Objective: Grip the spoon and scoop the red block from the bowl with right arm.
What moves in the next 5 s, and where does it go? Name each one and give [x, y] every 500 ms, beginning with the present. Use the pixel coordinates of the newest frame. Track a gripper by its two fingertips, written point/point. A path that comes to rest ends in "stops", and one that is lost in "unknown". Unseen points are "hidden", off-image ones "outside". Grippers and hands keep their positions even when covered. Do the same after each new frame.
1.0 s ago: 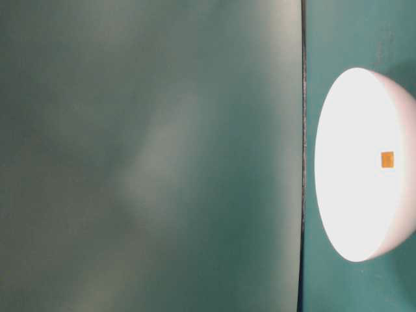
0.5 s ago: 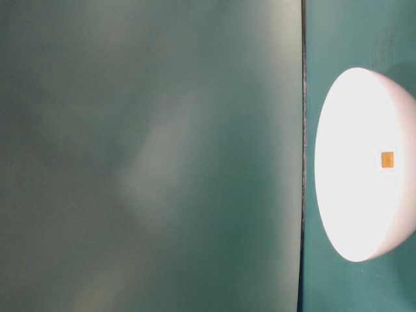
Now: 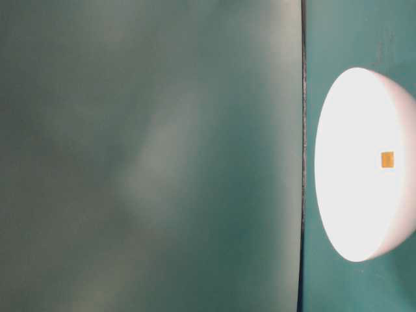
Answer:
red plastic spoon: hidden hidden hidden hidden [288, 83] [306, 94] [338, 92] [351, 114] [352, 144] [348, 125] [345, 101]
small red block: [387, 160] [387, 160] [387, 160] [387, 160] [387, 160] [387, 160] [388, 159] [390, 186] [394, 207] hidden hidden
robot's right gripper: outside outside outside outside outside/[261, 10] [251, 53]/[260, 59] [288, 66]/[283, 69] [317, 81]/[308, 84] [307, 120]/[300, 118] [281, 134]/[277, 130] [282, 67]/[280, 72]

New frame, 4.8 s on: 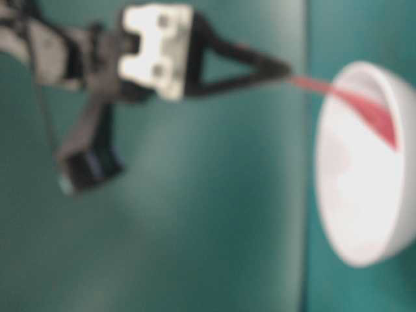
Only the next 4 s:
red plastic spoon: [342, 97] [349, 105] [348, 130] [344, 160] [347, 159] [348, 147] [332, 135] [254, 120] [178, 106]
small red block: hidden hidden [386, 195] [374, 222] [369, 223] [362, 206] [339, 189] [260, 170] [184, 152]
white bowl: [371, 164] [371, 164] [370, 165] [367, 175] [366, 182] [368, 173] [369, 166] stops
robot's right gripper: [281, 78]/[279, 82] [295, 85]/[291, 88] [310, 114]/[301, 114] [299, 148]/[292, 143] [313, 137]/[305, 129] [318, 122]/[311, 115] [308, 85]/[306, 81] [180, 48]/[195, 53] [141, 35]/[161, 43]

